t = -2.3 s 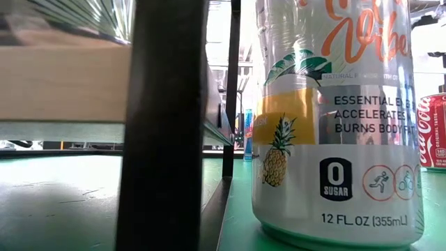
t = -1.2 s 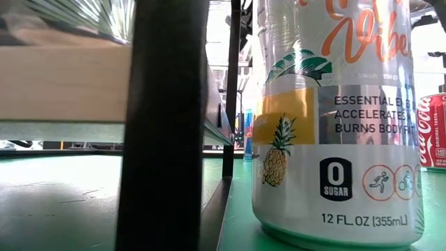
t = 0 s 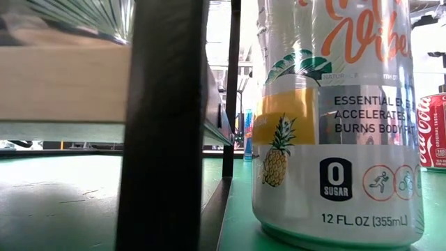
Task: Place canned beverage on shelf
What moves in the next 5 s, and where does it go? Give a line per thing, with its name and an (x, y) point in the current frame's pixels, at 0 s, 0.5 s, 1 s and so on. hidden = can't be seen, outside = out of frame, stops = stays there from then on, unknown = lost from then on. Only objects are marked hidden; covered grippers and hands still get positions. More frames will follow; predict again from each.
slim blue can: (253, 135) (253, 135) (253, 135) (253, 135) (253, 135) (253, 135) (252, 129) (245, 99) (238, 69) (210, 15) hidden

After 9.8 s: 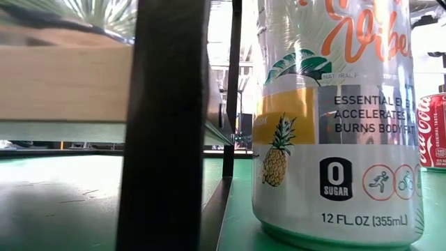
white Celsius can: (337, 123) (337, 123) (337, 123) (337, 123) (337, 123) (338, 123) (342, 122) (347, 122) (351, 122) (352, 122) (355, 121)

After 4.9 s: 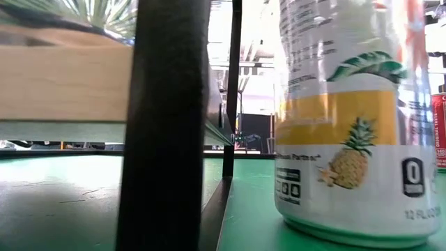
white Celsius can: (355, 121) (357, 121) (348, 115) (339, 105) (327, 87) (274, 65) hidden hidden hidden hidden hidden

